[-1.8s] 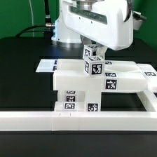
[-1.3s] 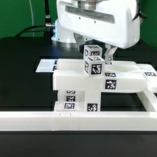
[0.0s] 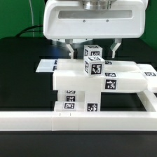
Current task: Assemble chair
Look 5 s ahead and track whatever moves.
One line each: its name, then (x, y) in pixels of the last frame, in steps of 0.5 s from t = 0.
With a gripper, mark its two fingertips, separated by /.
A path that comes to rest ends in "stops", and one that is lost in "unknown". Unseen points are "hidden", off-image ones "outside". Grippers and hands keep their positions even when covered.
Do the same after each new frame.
white tagged cube nut: (93, 53) (92, 53) (91, 53) (90, 53) (91, 53) (91, 53) (91, 53) (91, 53) (91, 54) (90, 54) (90, 54)
gripper: (77, 58)/(107, 57) (81, 58)/(100, 57) (84, 58)/(97, 58) (86, 57)/(97, 59) (88, 56)/(96, 60) (84, 54)/(104, 61) (78, 55)/(107, 59) (77, 59)/(106, 59) (77, 60)/(102, 58) (84, 59)/(96, 58) (84, 59)/(97, 60)

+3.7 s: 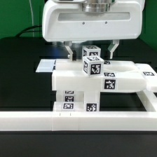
gripper: (76, 59)/(105, 58) (81, 59)/(98, 58) (84, 59)/(96, 59) (85, 58)/(97, 60) (87, 58)/(96, 61) (84, 56)/(100, 63) (78, 57)/(106, 62) (76, 59)/(106, 60) (74, 61)/(102, 58) (82, 60)/(94, 59) (82, 60)/(95, 60)

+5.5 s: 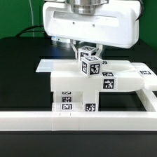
gripper: (83, 59)/(94, 61) (84, 59)/(93, 62) (81, 57)/(99, 63) (79, 59)/(106, 63) (77, 60)/(107, 61) (74, 61)/(103, 59) (76, 61)/(94, 59) (79, 61)/(91, 60) (80, 60)/(93, 61) (83, 59)/(93, 62) (81, 58)/(97, 63)

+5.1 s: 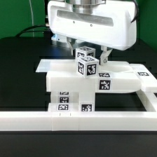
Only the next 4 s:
white chair assembly: (92, 83) (92, 83) (92, 83) (92, 83) (92, 83) (90, 83) (89, 83) (85, 84) (82, 84)
gripper: (78, 57)/(100, 63) (73, 58)/(102, 61) (71, 60)/(101, 59) (70, 63)/(95, 57) (75, 61)/(86, 58) (75, 61)/(86, 59) (76, 60)/(89, 59) (78, 59)/(91, 60) (76, 58)/(94, 62)

